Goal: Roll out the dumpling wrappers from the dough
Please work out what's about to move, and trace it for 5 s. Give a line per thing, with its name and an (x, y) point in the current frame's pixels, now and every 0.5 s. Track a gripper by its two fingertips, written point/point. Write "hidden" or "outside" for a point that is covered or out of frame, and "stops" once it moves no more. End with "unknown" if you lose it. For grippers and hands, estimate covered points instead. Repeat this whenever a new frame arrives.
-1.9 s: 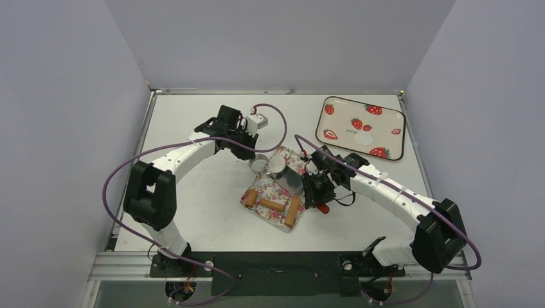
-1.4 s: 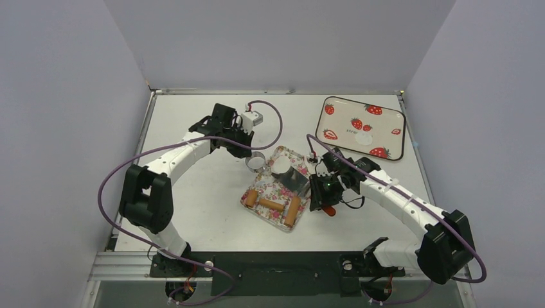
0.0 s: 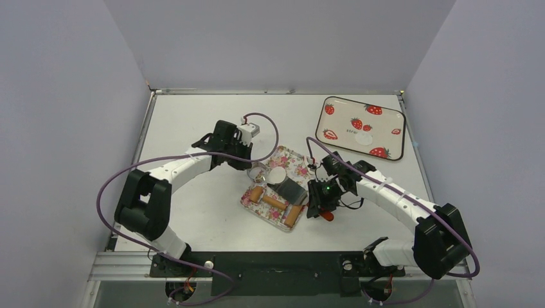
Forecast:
metal spatula with red-brown handle: (303, 197) (304, 196) (305, 191) (304, 187) (307, 187) (309, 186) (312, 184) (312, 184) (311, 184) (312, 182) (312, 179)
metal ring cutter: (258, 173) (258, 174) (261, 162) (263, 156) (259, 165) (260, 170) (265, 175) stops
round white dough wrapper: (277, 175) (278, 175) (282, 168) (281, 158) (283, 158) (286, 157) (290, 155) (288, 156) (284, 161) (285, 157) (285, 151)
left gripper: (249, 170)/(253, 168) (250, 172)/(254, 170) (251, 162)/(256, 158) (251, 157)/(256, 153) (248, 165)/(252, 161) (251, 167)/(256, 162) (258, 165)/(266, 160) (261, 165)/(271, 159) (259, 166)/(268, 160) (255, 169)/(265, 162) (255, 170)/(266, 162)
right gripper: (313, 214)/(319, 208) (313, 213)/(319, 207) (314, 208)/(320, 202) (315, 207)/(322, 200) (316, 206)/(324, 199) (319, 205)/(326, 198) (321, 204)/(328, 196) (321, 203)/(328, 195) (320, 202)/(327, 194) (320, 199)/(327, 191) (319, 197)/(326, 189)

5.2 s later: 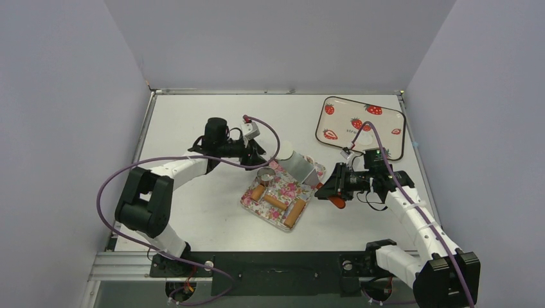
metal spatula with red-brown handle: (312, 178) (312, 178) (312, 178) (312, 178) (312, 178) (312, 179) (317, 184) (330, 172) (325, 181) (320, 189) (316, 194)
round white dough wrapper: (284, 150) (284, 150) (284, 150) (284, 149) (283, 149) (276, 151) (277, 159) hidden hidden (287, 175) (285, 177)
left gripper: (257, 168)/(267, 161) (260, 165)/(271, 155) (264, 163)/(273, 153) (268, 161)/(275, 153) (269, 160)/(275, 154) (267, 161)/(272, 157) (267, 168)/(272, 164) (270, 175)/(276, 171) (274, 182)/(280, 176) (277, 189)/(283, 181) (278, 190)/(284, 182)
right gripper: (318, 197)/(325, 189) (318, 197)/(325, 189) (318, 197)/(325, 189) (318, 197)/(325, 189) (318, 197)/(325, 189) (319, 197)/(326, 190) (326, 203)/(332, 196) (337, 193)/(344, 187) (334, 201)/(341, 194) (331, 208)/(338, 202) (327, 212)/(334, 205)

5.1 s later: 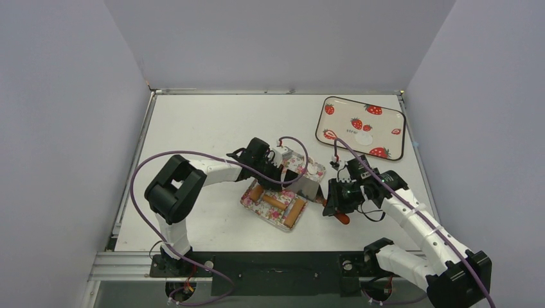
left gripper: (278, 190)/(284, 182) (278, 190)/(283, 183) (276, 191)/(281, 185) (273, 191)/(278, 186) (266, 191)/(272, 185) (269, 190)/(275, 184) (273, 191)/(279, 186) stops

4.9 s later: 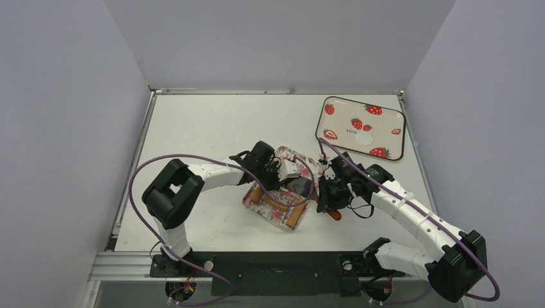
right gripper: (321, 210)/(328, 204) (323, 220)/(330, 215) (322, 215)/(328, 209) (318, 209)/(325, 202) (315, 208)/(321, 202) (312, 213)/(319, 206) (310, 215)/(317, 209) (311, 217)/(318, 210) (311, 217)/(318, 210) (315, 216)/(321, 209) (322, 215)/(329, 208)

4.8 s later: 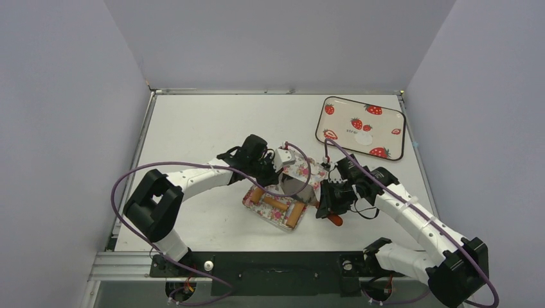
metal spatula with red-brown handle: (308, 197) (315, 195) (317, 201) (309, 217) (308, 209) (313, 204) (318, 200) (323, 196) (328, 191) (328, 190) (324, 191)
left gripper: (273, 185)/(279, 180) (272, 186)/(278, 181) (271, 187)/(277, 182) (272, 187)/(278, 181) (271, 188)/(279, 183) (270, 190)/(279, 184) (270, 192)/(279, 185) (269, 194)/(279, 186) (268, 196)/(279, 187) (264, 196)/(275, 187) (258, 195)/(267, 186)
right gripper: (320, 215)/(327, 208) (325, 214)/(332, 207) (328, 220)/(334, 212) (322, 233)/(328, 224) (317, 225)/(323, 217) (321, 221)/(328, 214) (326, 217)/(332, 210) (331, 214)/(337, 207) stops

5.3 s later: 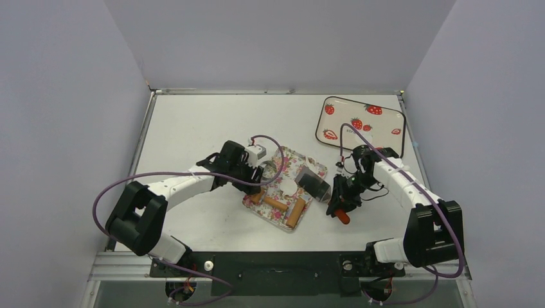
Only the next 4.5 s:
metal spatula with red-brown handle: (321, 192) (315, 194) (309, 196) (302, 197) (297, 198) (298, 199) (296, 202) (300, 200) (303, 190) (314, 173)
round white dough wrapper: (288, 186) (282, 188) (276, 189) (271, 188) (268, 188) (269, 189) (270, 189) (271, 187) (272, 185) hidden
left gripper: (254, 194)/(261, 185) (252, 194)/(260, 186) (251, 195)/(259, 187) (249, 194)/(258, 187) (249, 193)/(257, 186) (251, 194)/(260, 188) (252, 194)/(261, 188) (253, 196)/(261, 190) (258, 199)/(268, 191) (275, 211)/(284, 204)
right gripper: (330, 213)/(337, 207) (325, 214)/(332, 208) (319, 215)/(326, 208) (311, 215)/(318, 208) (306, 216)/(313, 209) (306, 217)/(313, 211) (304, 222)/(311, 216) (310, 221)/(317, 216) (312, 210)/(319, 204) (322, 197)/(330, 191)

